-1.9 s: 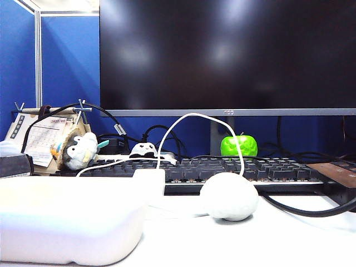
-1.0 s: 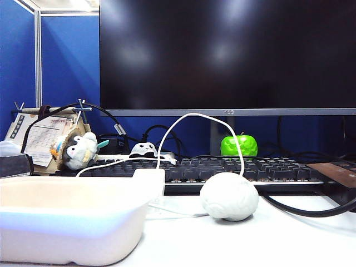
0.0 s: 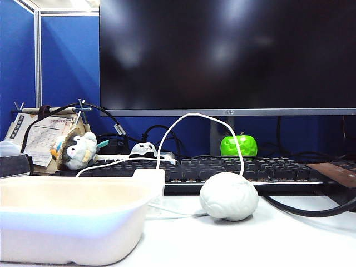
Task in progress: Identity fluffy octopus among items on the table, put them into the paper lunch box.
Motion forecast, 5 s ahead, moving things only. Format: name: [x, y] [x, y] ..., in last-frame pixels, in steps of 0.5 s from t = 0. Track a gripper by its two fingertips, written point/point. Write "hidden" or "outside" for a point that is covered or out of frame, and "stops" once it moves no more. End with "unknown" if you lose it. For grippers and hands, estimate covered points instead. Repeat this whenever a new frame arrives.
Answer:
robot's left gripper: outside [108, 64]/[108, 64] [134, 78]/[134, 78] [143, 96]/[143, 96] [148, 133]/[148, 133] [150, 134]/[154, 133] [142, 134]/[157, 135] [139, 136]/[161, 136] stops
robot's right gripper: outside [283, 36]/[283, 36] [249, 31]/[249, 31] [242, 36]/[242, 36] [242, 37]/[243, 37] [241, 35]/[241, 35] [241, 35]/[241, 35] [239, 50]/[239, 50] [232, 63]/[232, 63] [235, 66]/[235, 66] [235, 68]/[235, 68]

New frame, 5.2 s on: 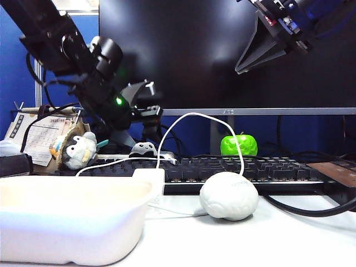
black and white plush octopus: [144, 153] [144, 153] [144, 153] [144, 153] [145, 153] [146, 154] [149, 153] [151, 151] [150, 141] [146, 122] [139, 95]
robot's left gripper: [137, 145]/[164, 143] [139, 143]/[165, 140] [138, 148]/[166, 144] [134, 148]/[162, 145] [141, 148]/[162, 144] [143, 154]/[159, 151] [149, 153]/[154, 152] [153, 151]/[158, 150] [155, 134]/[160, 133] [150, 121]/[155, 120] [144, 87]/[148, 85]

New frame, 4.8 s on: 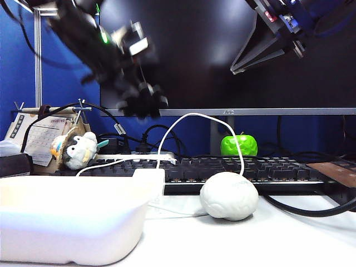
black and white plush octopus: [142, 100] [133, 87] [121, 67] [91, 39] [91, 38] [43, 70] [49, 106] [54, 109] [55, 132] [55, 149] [54, 164]
robot's left gripper: [146, 98]/[150, 96] [137, 81]/[140, 79] [139, 69]/[142, 67] [105, 39]/[108, 36] [107, 37]/[109, 34] [67, 71]/[69, 70] [72, 107]/[74, 106] [82, 106]/[84, 106] [80, 127]/[81, 127] [81, 149]/[83, 148] [80, 161]/[82, 161]
robot's right gripper: [232, 68]/[232, 68] [228, 64]/[228, 64] [228, 57]/[228, 57] [224, 39]/[224, 39] [225, 32]/[225, 32] [227, 33]/[227, 33] stops

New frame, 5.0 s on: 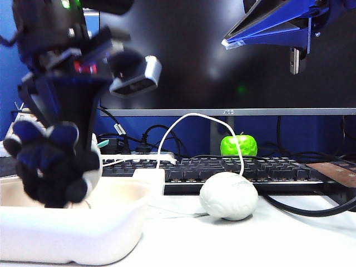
black and white plush octopus: [54, 165] [64, 178] [61, 184] [58, 192] [56, 191] [49, 190] stops
robot's left gripper: [80, 162]/[82, 162] [89, 179]/[90, 179] [84, 179]/[98, 179] [75, 179]/[109, 179] [48, 171]/[75, 184] [106, 118]/[139, 112] outside outside stops
robot's right gripper: [228, 34]/[228, 34] [228, 34]/[228, 34] [228, 34]/[228, 34] [228, 34]/[228, 34] [228, 34]/[228, 34] [229, 34]/[229, 34] [228, 23]/[228, 23] outside outside stops

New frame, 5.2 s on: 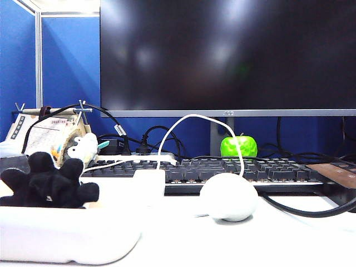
robot's left gripper: outside outside outside outside outside outside outside outside outside outside [2, 19]/[2, 19]

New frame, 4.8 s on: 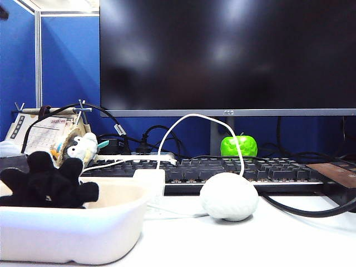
robot's left gripper: [9, 15]/[9, 15] outside outside outside outside outside outside outside outside stops

